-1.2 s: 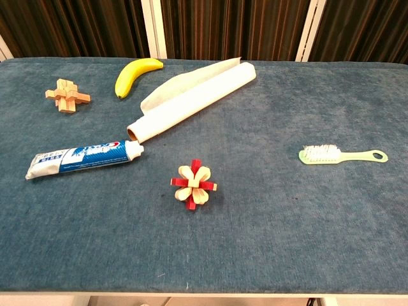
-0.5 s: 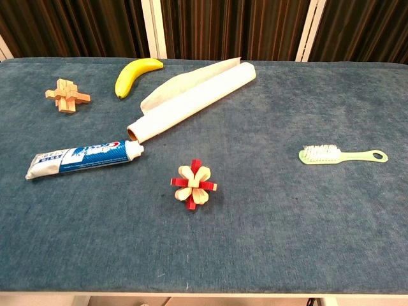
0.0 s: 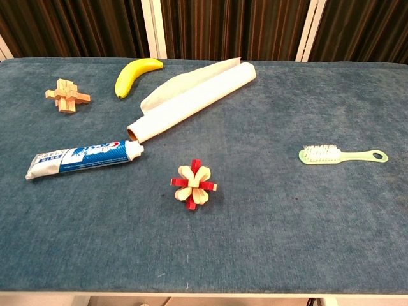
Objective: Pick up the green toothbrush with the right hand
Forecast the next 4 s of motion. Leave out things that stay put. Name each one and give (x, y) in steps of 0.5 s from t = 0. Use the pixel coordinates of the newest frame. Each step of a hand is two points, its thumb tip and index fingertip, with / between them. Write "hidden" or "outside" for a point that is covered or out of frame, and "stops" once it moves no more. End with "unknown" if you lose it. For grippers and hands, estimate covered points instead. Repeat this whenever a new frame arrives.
green toothbrush with white bristles: (340, 156) (340, 156) (340, 156) (340, 156) (339, 156) (338, 156) (341, 151) (342, 133) (334, 113)
black and silver robot hand: outside (386, 163)/(377, 138) (363, 162)/(358, 146) (355, 162)/(352, 151) (352, 162)/(350, 152) (352, 161)/(350, 152) (357, 155)/(354, 146) (358, 138)/(356, 128) (351, 119)/(349, 108)

